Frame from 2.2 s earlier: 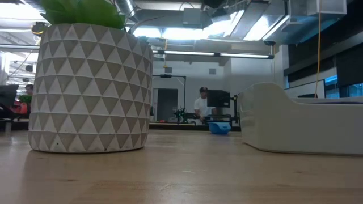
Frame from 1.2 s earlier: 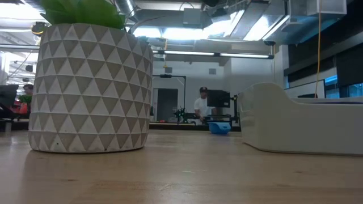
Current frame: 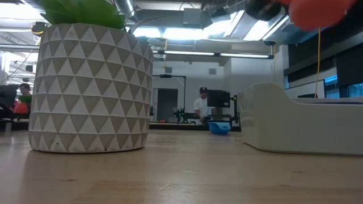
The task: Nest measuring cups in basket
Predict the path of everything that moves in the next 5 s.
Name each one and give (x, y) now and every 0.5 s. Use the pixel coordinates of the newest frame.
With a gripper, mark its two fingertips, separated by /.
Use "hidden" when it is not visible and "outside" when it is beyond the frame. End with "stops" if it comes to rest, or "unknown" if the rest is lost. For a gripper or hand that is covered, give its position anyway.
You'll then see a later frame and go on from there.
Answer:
red measuring cup: (315, 9) (327, 53) (323, 82) (322, 90) (323, 100) (325, 109) (326, 114) stops
right gripper: (295, 14)/(301, 13) (302, 58)/(309, 58) (298, 91)/(305, 91) (296, 95)/(303, 95) (295, 95)/(302, 95) (295, 96)/(301, 96) (300, 96)/(307, 96) (310, 96)/(322, 93) (306, 65)/(323, 57) (297, 27)/(314, 16) outside

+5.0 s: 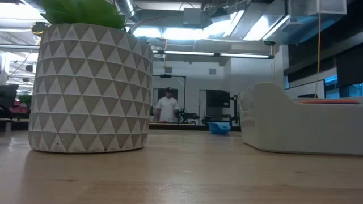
blue measuring cup: (220, 127) (220, 127) (220, 127) (220, 127) (220, 127) (220, 127) (220, 127) (222, 125) (234, 74) (247, 12) (236, 7)
left gripper: outside outside outside outside outside outside outside (71, 27)/(71, 17) (77, 27)/(77, 17) (79, 27)/(79, 17) (92, 24)/(92, 14)
right gripper: outside (239, 35)/(265, 32) (225, 81)/(251, 70) (225, 108)/(236, 100) (225, 119)/(233, 112) (225, 124)/(232, 119) (225, 124)/(231, 122) (226, 123)/(231, 121) (240, 69)/(246, 67) (255, 9)/(262, 7) (244, 4)/(250, 2)

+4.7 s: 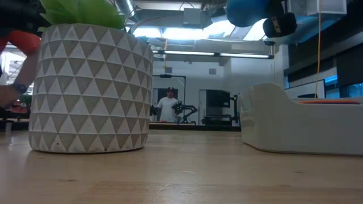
blue measuring cup: (246, 9) (230, 5) (208, 5) (186, 5) (170, 3) (166, 1) stops
left gripper: (82, 27)/(82, 17) (99, 22)/(99, 11) (118, 15)/(116, 7) (137, 8)/(134, 3) (150, 6)/(147, 0) (154, 7)/(154, 1) (155, 5)/(155, 1) (158, 7)/(157, 1) stops
right gripper: (255, 5)/(261, 3) (237, 3)/(243, 1) (215, 5)/(218, 2) (192, 8)/(194, 3) (177, 9)/(177, 3) (173, 7)/(173, 1) (172, 7)/(172, 1) (173, 8)/(173, 2) stops

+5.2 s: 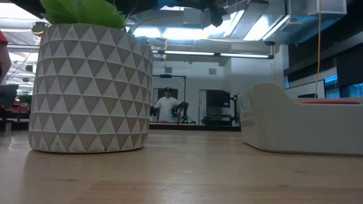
blue measuring cup: (166, 1) (166, 1) (166, 2) (166, 3) (166, 5) (166, 8) (166, 9) (166, 9) (166, 9) (164, 12) (159, 18)
left gripper: (158, 6)/(158, 1) (158, 7)/(157, 1) (158, 7)/(157, 2) (158, 8)/(157, 3) (157, 10)/(157, 6) (157, 13)/(156, 9) (157, 14)/(156, 9) (157, 14)/(157, 10) (157, 15)/(157, 10) (156, 17)/(155, 13) (152, 24)/(150, 19)
right gripper: (175, 5)/(175, 1) (176, 6)/(175, 1) (177, 9)/(177, 1) (177, 11)/(179, 2) (177, 12)/(181, 3) (178, 16)/(180, 8) (176, 18)/(179, 10) (175, 20)/(179, 12) (174, 21)/(179, 13) (175, 21)/(179, 14) (177, 23)/(179, 17)

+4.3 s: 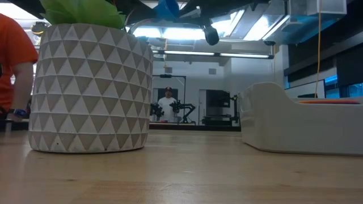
blue measuring cup: (166, 10) (161, 16) (157, 22) (152, 28) (157, 28) (162, 28) (164, 29) (164, 40) (156, 75) (148, 108) (146, 120)
left gripper: (157, 15)/(157, 10) (153, 21)/(152, 17) (149, 28)/(148, 23) (145, 34)/(143, 30) (148, 34)/(147, 30) (151, 34)/(150, 31) (152, 35)/(151, 31) (151, 44)/(150, 40) (144, 75)/(142, 71) (137, 107)/(136, 103) (136, 117)/(135, 114)
right gripper: (174, 21)/(179, 14) (176, 22)/(179, 16) (179, 24)/(180, 18) (181, 25)/(180, 20) (186, 30)/(184, 25) (190, 36)/(187, 31) (191, 38)/(189, 33) (190, 37)/(188, 32) (189, 35)/(187, 30) (188, 34)/(186, 28) (188, 33)/(185, 27)

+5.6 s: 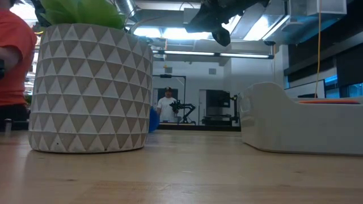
blue measuring cup: (146, 120) (146, 120) (146, 120) (146, 120) (146, 120) (145, 120) (146, 120) (146, 120) (146, 120) (149, 119) (153, 116)
left gripper: (135, 117)/(134, 114) (135, 117)/(134, 114) (135, 117)/(134, 114) (136, 117)/(135, 114) (135, 118)/(134, 114) (134, 118)/(133, 114) (135, 118)/(134, 114) (135, 118)/(134, 114) (135, 118)/(134, 114) (138, 117)/(137, 113) (142, 114)/(141, 111)
right gripper: (188, 32)/(185, 27) (186, 29)/(184, 24) (185, 27)/(185, 22) (184, 30)/(183, 23) (186, 41)/(183, 26) (188, 48)/(186, 33) (186, 56)/(185, 44) (185, 60)/(184, 48) stops

